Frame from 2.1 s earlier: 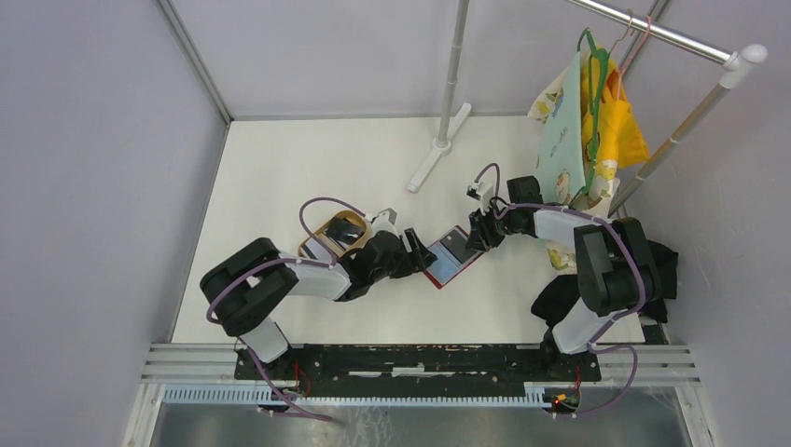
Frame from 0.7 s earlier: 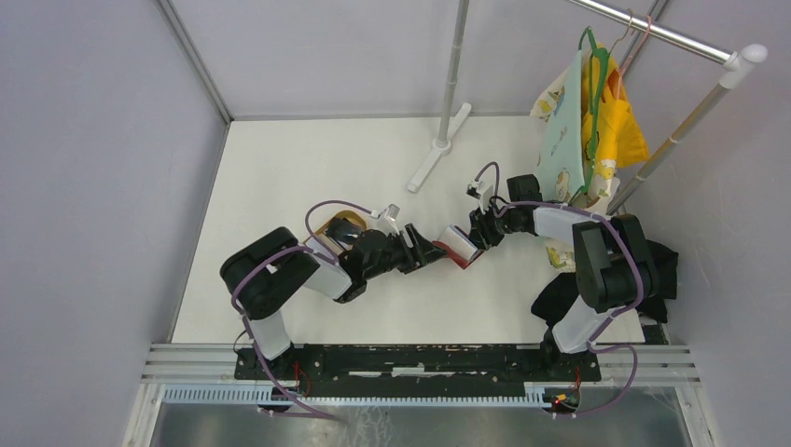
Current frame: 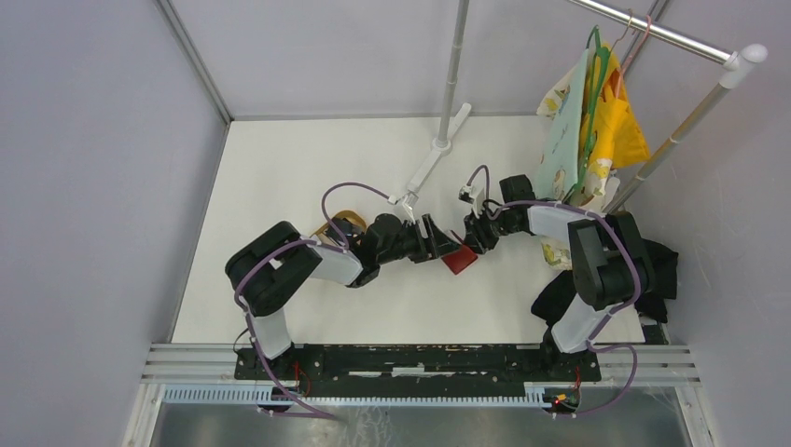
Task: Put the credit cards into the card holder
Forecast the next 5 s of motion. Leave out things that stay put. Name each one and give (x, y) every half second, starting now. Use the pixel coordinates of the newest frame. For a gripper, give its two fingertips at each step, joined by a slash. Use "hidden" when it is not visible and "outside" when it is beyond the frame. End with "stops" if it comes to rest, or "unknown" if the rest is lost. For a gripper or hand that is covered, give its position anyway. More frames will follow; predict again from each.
red card holder: (461, 254) (443, 267) (439, 267) (438, 265) (437, 264) (436, 264) (435, 264) (440, 271) stops
robot's left gripper: (445, 250)/(460, 246) (432, 253)/(449, 252) (425, 256)/(441, 256) (432, 253)/(442, 253) (438, 253)/(442, 253) (416, 235)/(432, 237) (417, 246)/(427, 247) (421, 264)/(427, 264) (409, 256)/(416, 257) (406, 248)/(426, 252) (427, 263)/(430, 263)
robot's right gripper: (459, 252)/(462, 246) (449, 266)/(452, 260) (449, 256)/(452, 247) (451, 251)/(452, 242) (445, 273)/(445, 273) stops

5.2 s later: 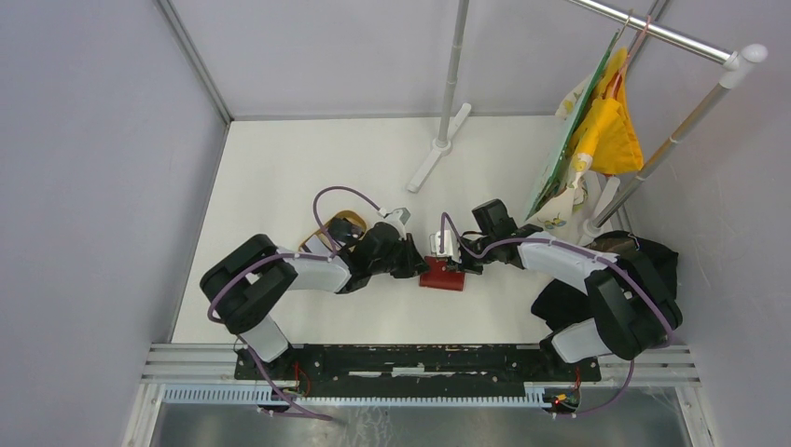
robot's right gripper: (447, 269)/(447, 268) (448, 269)/(447, 267) (451, 262)/(451, 257) (446, 236)/(446, 221) (446, 245)/(445, 236) (448, 247)/(447, 240) (447, 242)/(447, 242) (448, 249)/(448, 249) (445, 258)/(445, 258) (443, 261)/(443, 261) (443, 264)/(443, 264)

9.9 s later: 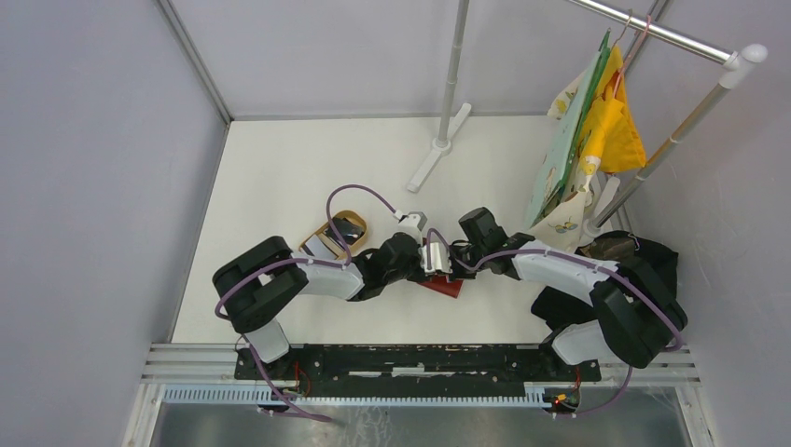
robot's left gripper: (441, 267)/(441, 267) (441, 268)/(441, 268) (441, 269)/(441, 269) (436, 262)/(436, 262) (433, 254)/(434, 254) (385, 223)/(416, 231) (360, 217)/(393, 225) (348, 215)/(380, 224) stops
robot's right gripper: (442, 272)/(442, 272) (442, 273)/(442, 273) (442, 275)/(442, 275) (452, 281)/(450, 265) (462, 274)/(460, 253) (467, 241)/(477, 201) (472, 220)/(491, 177) (479, 201)/(505, 166) (480, 198)/(507, 164) stops

